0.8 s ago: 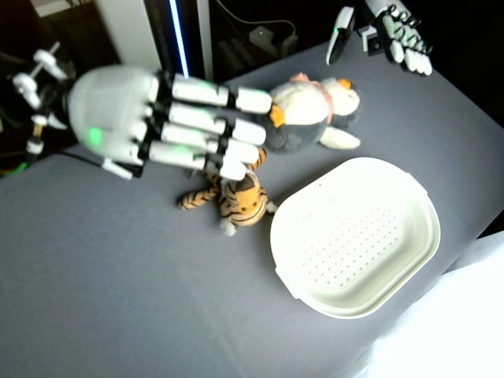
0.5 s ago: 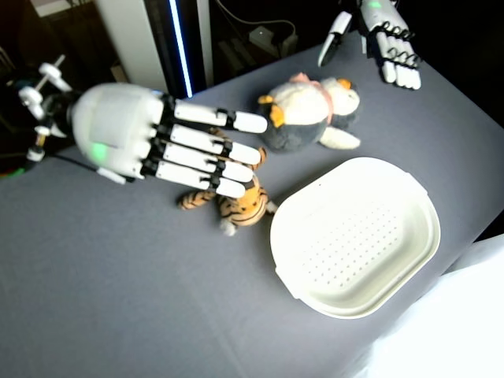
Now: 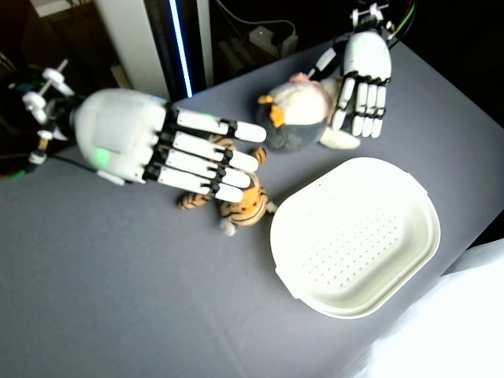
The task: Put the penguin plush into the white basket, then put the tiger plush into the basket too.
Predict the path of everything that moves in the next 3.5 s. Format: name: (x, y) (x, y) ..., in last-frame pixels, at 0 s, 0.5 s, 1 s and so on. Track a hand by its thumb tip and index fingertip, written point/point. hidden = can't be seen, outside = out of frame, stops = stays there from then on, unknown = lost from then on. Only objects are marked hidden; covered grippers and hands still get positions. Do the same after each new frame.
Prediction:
penguin plush: (310, 113) (323, 102) (421, 126) (408, 181) (402, 180) stops
striped tiger plush: (224, 180) (224, 180) (224, 180) (224, 180) (224, 180) (220, 181) (216, 172) (290, 208)
left robot hand: (205, 132)/(265, 135) (204, 135)/(265, 139) (206, 135)/(267, 139) (206, 131)/(259, 135) (206, 124)/(252, 115) (213, 140)/(249, 135) (234, 137)/(265, 119) (329, 167)/(363, 146)
right robot hand: (308, 80)/(335, 129) (332, 74)/(345, 110) (412, 88)/(468, 118) (400, 142)/(454, 180) (376, 131)/(439, 154) (369, 99)/(445, 89) (361, 81)/(445, 63) (360, 81)/(441, 62)

